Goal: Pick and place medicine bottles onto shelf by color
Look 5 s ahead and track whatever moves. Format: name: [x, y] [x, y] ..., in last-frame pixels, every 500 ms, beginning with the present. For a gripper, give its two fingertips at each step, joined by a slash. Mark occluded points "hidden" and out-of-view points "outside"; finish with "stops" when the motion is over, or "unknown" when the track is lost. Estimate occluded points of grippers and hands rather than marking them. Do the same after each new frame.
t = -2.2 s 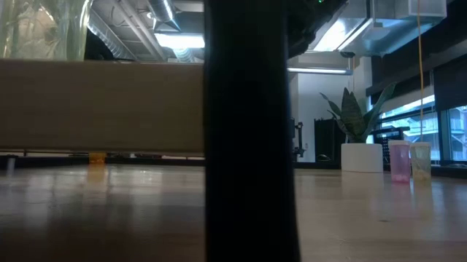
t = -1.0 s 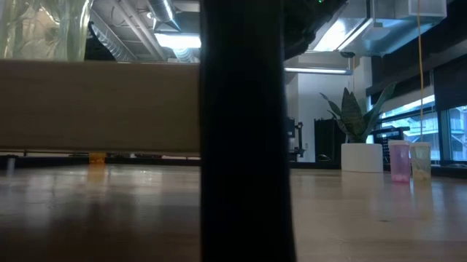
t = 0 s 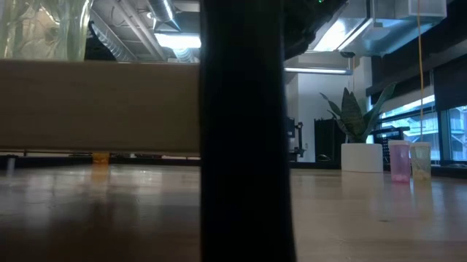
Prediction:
wooden shelf with black frame: [147, 124] [147, 124] [147, 124] [147, 124] [145, 124] [136, 124] stops
robot's left gripper: [94, 143]/[111, 147] [101, 143]/[118, 147] [100, 139]/[118, 142] [96, 139]/[118, 143] [93, 142]/[119, 145] [94, 142]/[120, 144] [97, 143]/[118, 144] [100, 145]/[119, 146] [104, 146]/[124, 149] [121, 140]/[140, 144] [130, 113]/[143, 125]

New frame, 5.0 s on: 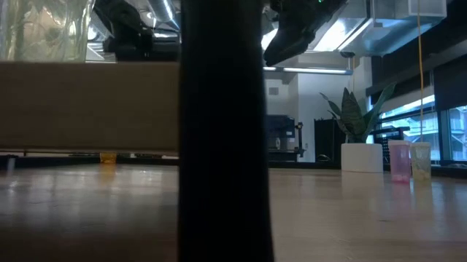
robot's left gripper: [130, 113]/[143, 125] [100, 100]/[111, 111] [114, 111]/[125, 118] [108, 114]/[120, 120] [109, 116]/[121, 121] [106, 115]/[125, 121] [108, 126]/[131, 132] stops

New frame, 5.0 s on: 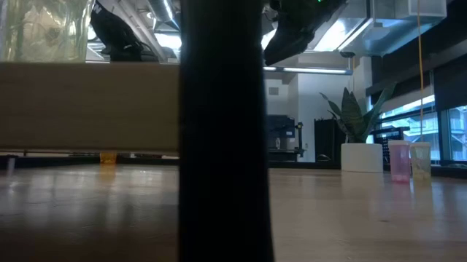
wooden shelf with black frame: [136, 124] [136, 124] [136, 124] [136, 124] [129, 124] [123, 124] [119, 124] stops
robot's left gripper: [111, 127]/[133, 133] [109, 128]/[130, 136] [109, 128]/[129, 136] [109, 128]/[129, 136] [111, 129]/[132, 136] [110, 137]/[130, 143] [110, 135]/[131, 142] [94, 125]/[113, 140] [96, 133]/[117, 148] [104, 134]/[124, 148] [105, 134]/[124, 148]
robot's right gripper: [264, 58]/[267, 64] [264, 58]/[267, 64] [264, 58]/[266, 64] [264, 58]/[266, 64] [264, 58]/[267, 64] [264, 58]/[267, 64] [264, 58]/[267, 64] [263, 58]/[267, 64] [261, 70]/[265, 75] stops

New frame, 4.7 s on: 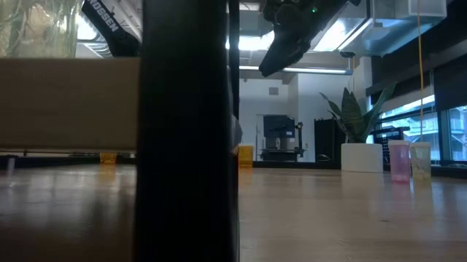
orange medicine bottle: [108, 148] [108, 148] [108, 148] [109, 148] [114, 148] [120, 148] stops
robot's left gripper: [104, 134]/[124, 148] [104, 138]/[123, 152] [104, 141]/[122, 155] [107, 142]/[124, 156] [116, 140]/[134, 152] [113, 136]/[132, 146] [113, 138]/[134, 146] [111, 142]/[131, 150] [113, 142]/[133, 150] [113, 142]/[133, 149] [118, 143]/[131, 149]

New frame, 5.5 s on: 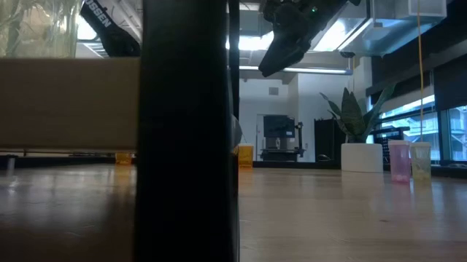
orange medicine bottle: [123, 148] [125, 148] hidden hidden hidden [70, 53] [35, 42] hidden hidden hidden hidden
robot's left gripper: [122, 144]/[132, 148] [125, 143]/[135, 147] [118, 116]/[127, 119] [92, 90]/[98, 90] [84, 82]/[81, 80] [80, 48]/[68, 34] [20, 12]/outside outside outside outside outside
robot's right gripper: [261, 70]/[264, 75] [260, 65]/[261, 73] [264, 49]/[258, 64] [266, 44]/[256, 59] [267, 16]/[250, 37] [265, 15]/[249, 36] [265, 14]/[249, 35] [264, 7]/[246, 29] outside/[248, 14] outside/[242, 6] outside/[242, 6]

